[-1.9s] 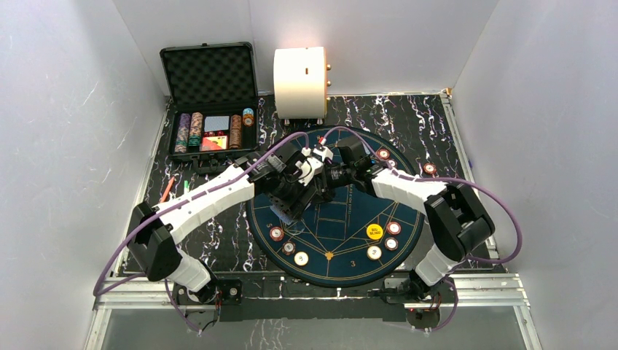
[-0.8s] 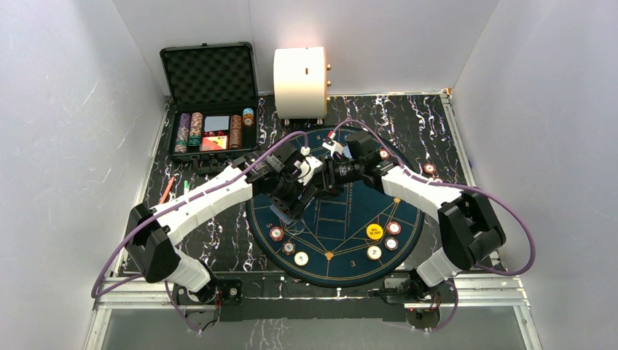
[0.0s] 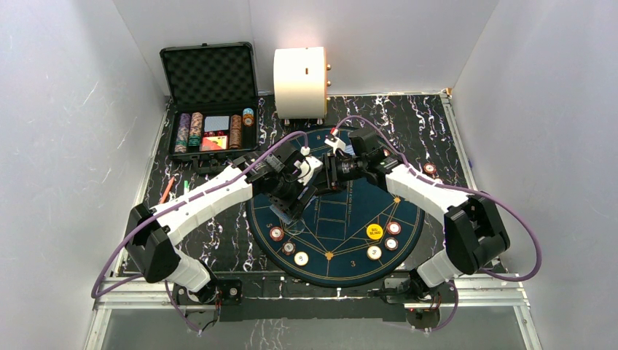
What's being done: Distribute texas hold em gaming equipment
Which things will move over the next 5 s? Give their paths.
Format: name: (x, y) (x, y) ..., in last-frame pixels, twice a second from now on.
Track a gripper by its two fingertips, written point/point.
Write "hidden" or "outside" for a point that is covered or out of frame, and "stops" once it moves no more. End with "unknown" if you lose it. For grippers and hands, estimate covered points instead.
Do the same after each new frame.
blue-backed playing card: (299, 198) (300, 197) (301, 196) (302, 195) (303, 195) (307, 192) (318, 188) (364, 193) (409, 210) stops
right gripper: (313, 191)/(315, 193) (314, 191)/(315, 192) (315, 190)/(316, 192) (315, 189)/(316, 191) (316, 189)/(317, 191) (319, 188)/(320, 190) (331, 187)/(332, 189) (373, 191)/(374, 193) (409, 202)/(411, 205) (388, 198)/(395, 209) (330, 187)/(339, 200)

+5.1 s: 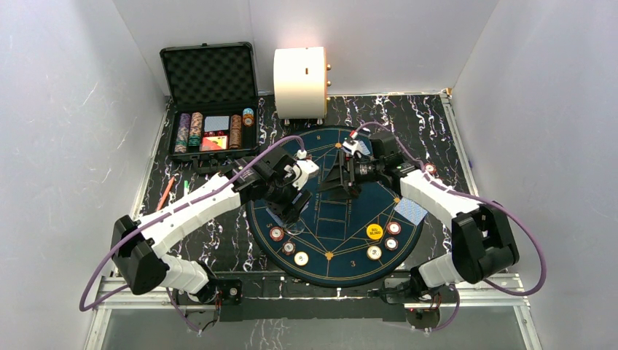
blue-backed card deck: (287, 209) (288, 209) (289, 209) (289, 209) (289, 209) (289, 209) (288, 209) (286, 209) (280, 207) (269, 201) (264, 199)
blue-backed playing card: hidden hidden hidden hidden hidden (298, 201) (301, 197) (308, 190) (308, 187) (285, 197) (272, 205)
left gripper: (291, 222)/(276, 204) (292, 223)/(278, 205) (293, 223)/(278, 205) (292, 223)/(277, 205) (292, 223)/(277, 204) (292, 222)/(277, 204) (292, 222)/(277, 204) (290, 224)/(276, 205) (285, 223)/(271, 204) (275, 216)/(261, 198) (269, 214)/(257, 195)
right gripper: (321, 186)/(329, 198) (307, 195)/(315, 206) (304, 196)/(311, 205) (305, 196)/(311, 202) (308, 194)/(312, 199) (311, 193)/(313, 196) (312, 190)/(313, 192) (317, 185)/(318, 187) (315, 183)/(316, 185) (293, 191)/(294, 193) (281, 197)/(282, 199)

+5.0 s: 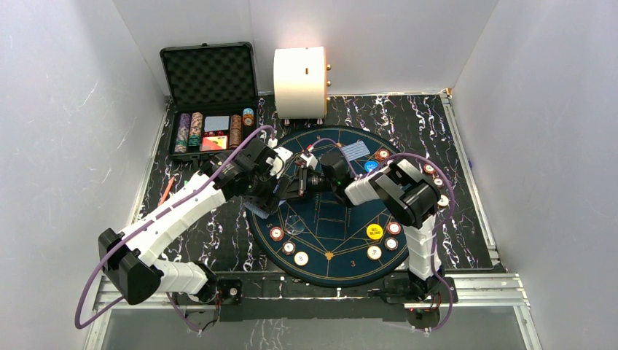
blue-backed card deck: (265, 199) (263, 198) (263, 198) (263, 198) (269, 200) (278, 201) stops
blue-backed playing card: hidden hidden hidden hidden hidden hidden hidden hidden hidden (295, 192) (310, 177)
left gripper: (269, 214)/(257, 195) (268, 213)/(255, 194) (267, 213)/(255, 194) (268, 213)/(256, 195) (274, 215)/(261, 197) (279, 215)/(266, 198) stops
right gripper: (281, 197)/(282, 199) (277, 203)/(278, 205) (275, 200)/(279, 209) (296, 181)/(300, 190) (307, 176)/(318, 186) (299, 187)/(309, 197) (294, 192)/(302, 202) (295, 190)/(301, 198) (297, 188)/(302, 193) (301, 186)/(303, 189) (314, 175)/(315, 177)

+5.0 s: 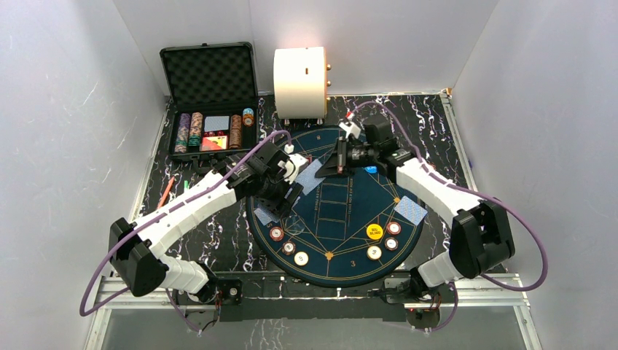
blue-backed playing card: (310, 177) (350, 150) (353, 150) stops
right gripper: (315, 175)/(316, 177) (352, 148)/(353, 150) (356, 149)/(358, 151) (361, 139)/(369, 143) (362, 131)/(376, 138) (336, 154)/(349, 164) (301, 185)/(310, 197) (296, 191)/(304, 202) (297, 190)/(303, 198) (300, 190)/(304, 195) (303, 189)/(305, 193)

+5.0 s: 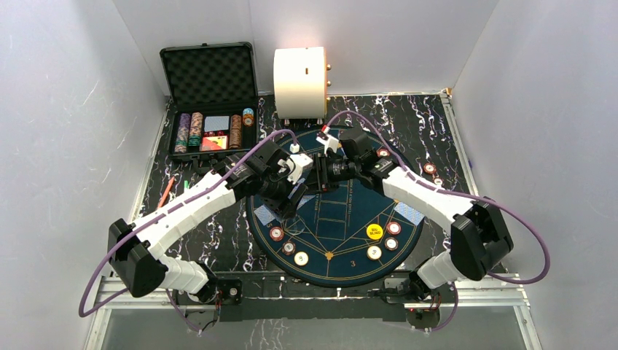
blue-backed playing card: (297, 195) (333, 181) (373, 182) (405, 199) (405, 205) stops
right gripper: (303, 189)/(305, 192) (334, 180)/(335, 182) (374, 181)/(375, 183) (406, 198)/(407, 200) (408, 200)/(417, 213) (403, 184)/(414, 196) (333, 178)/(345, 190) (302, 185)/(310, 196) (296, 191)/(304, 201) (297, 189)/(302, 196) (299, 188)/(303, 193)

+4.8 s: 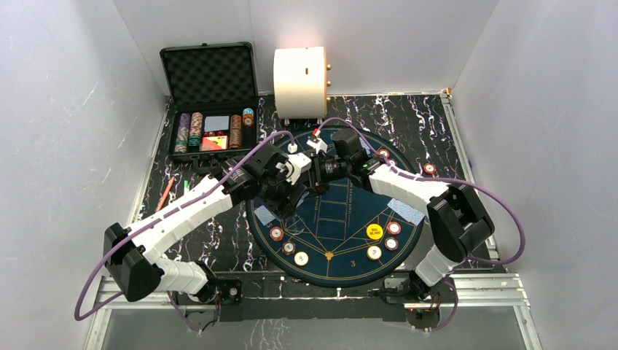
blue-backed playing card: (293, 197) (294, 195) (296, 194) (298, 193) (299, 192) (301, 191) (305, 186) (309, 181) (294, 192) (281, 202) (276, 206)
left gripper: (288, 217)/(274, 199) (288, 217)/(274, 199) (288, 217)/(274, 199) (288, 217)/(274, 199) (288, 217)/(274, 199) (288, 217)/(274, 199) (287, 217)/(273, 200) (286, 218)/(272, 201) (280, 216)/(267, 198) stops
right gripper: (298, 189)/(302, 194) (300, 188)/(304, 192) (302, 187)/(305, 191) (304, 187)/(306, 190) (305, 186)/(307, 189) (307, 186)/(308, 189) (311, 182)/(312, 185) (315, 178)/(316, 180) (301, 187)/(302, 189) (292, 192)/(293, 195) (298, 184)/(304, 188)

